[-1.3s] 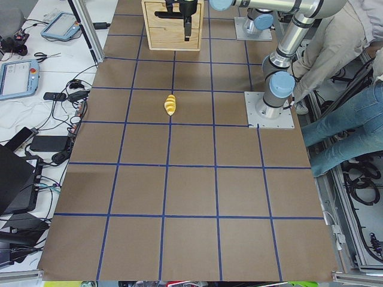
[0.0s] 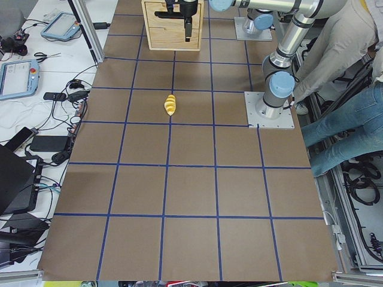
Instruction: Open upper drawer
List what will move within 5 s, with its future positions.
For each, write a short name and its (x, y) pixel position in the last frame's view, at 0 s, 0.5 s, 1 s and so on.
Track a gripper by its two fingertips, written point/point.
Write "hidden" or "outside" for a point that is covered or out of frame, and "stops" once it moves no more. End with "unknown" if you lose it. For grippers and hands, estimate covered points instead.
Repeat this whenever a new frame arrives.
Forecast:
wooden drawer with black handle: (173, 8) (173, 8) (173, 8) (173, 8) (173, 8) (173, 12) (172, 20) (172, 27) (171, 29) stops
gripper: (188, 41)/(188, 39) (183, 37)/(183, 35) (178, 33)/(178, 31) (174, 31)/(174, 29) (172, 34)/(172, 33) (169, 40)/(169, 39) (167, 50)/(167, 48) (167, 55)/(167, 54) (176, 50)/(176, 48) (185, 45)/(185, 43) (187, 43)/(187, 40)

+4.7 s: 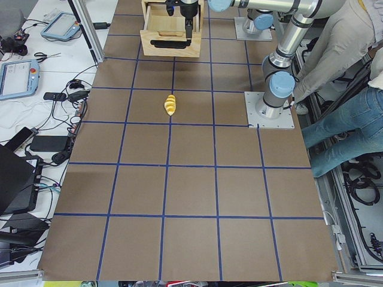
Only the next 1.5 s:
gripper: (189, 43)/(189, 41) (186, 42)/(186, 40) (182, 41)/(182, 39) (179, 39)/(179, 37)

